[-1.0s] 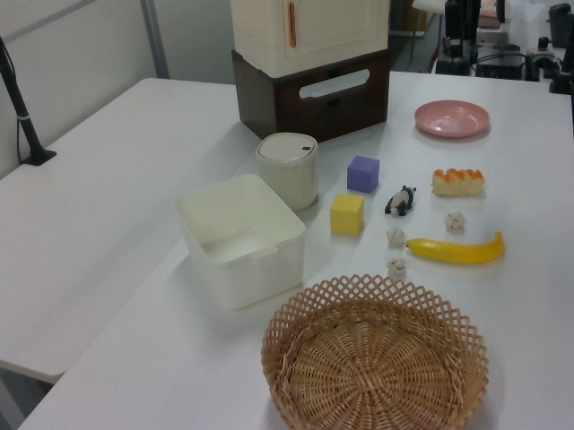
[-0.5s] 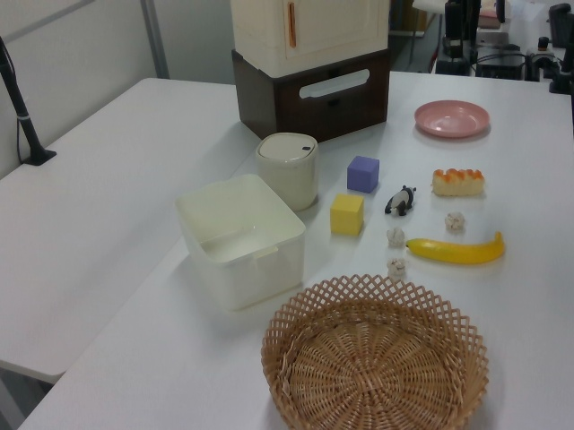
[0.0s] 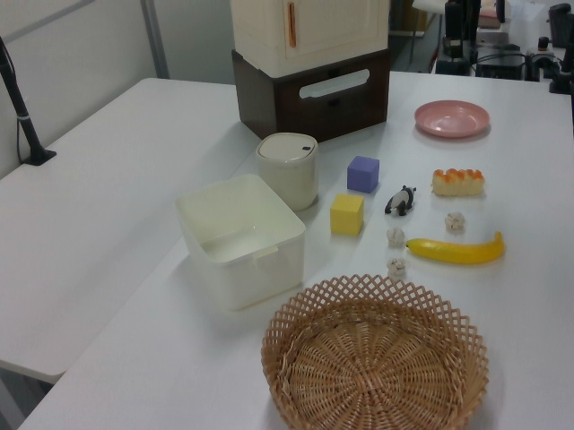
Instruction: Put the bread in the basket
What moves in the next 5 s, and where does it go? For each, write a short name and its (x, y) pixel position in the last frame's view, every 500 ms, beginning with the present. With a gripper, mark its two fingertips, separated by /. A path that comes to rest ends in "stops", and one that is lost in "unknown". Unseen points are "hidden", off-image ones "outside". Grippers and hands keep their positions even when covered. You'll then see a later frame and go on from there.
bread roll: (458, 183) (458, 183) (458, 183) (458, 183) (458, 183) (458, 183) (458, 183) (458, 183) (458, 182) (453, 178) (435, 166)
gripper: (464, 41)/(457, 58) (464, 41)/(457, 59) (460, 40)/(453, 58) (443, 51)/(436, 69) (446, 74)/(441, 93) (459, 116)/(457, 135) (469, 155)/(470, 176) (467, 170)/(468, 192) (461, 175)/(462, 194) (458, 179)/(458, 188) (442, 161)/(442, 170)

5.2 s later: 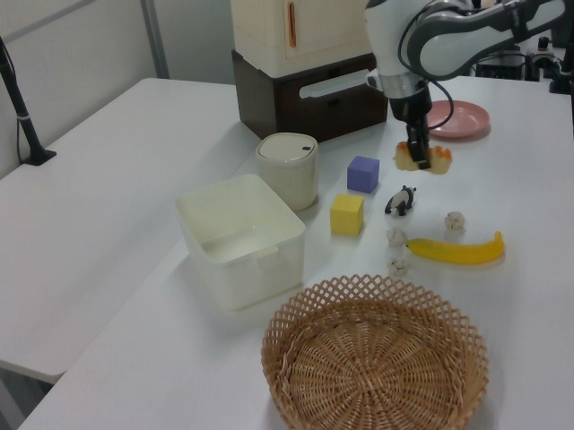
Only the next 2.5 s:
bread roll: (423, 159) (400, 190) (394, 240) (402, 286) (389, 346) (388, 348)
gripper: (427, 160)/(427, 169) (403, 193)/(401, 204) (397, 243)/(393, 256) (407, 270)/(401, 298) (387, 228)/(375, 263) (380, 144)/(367, 170)

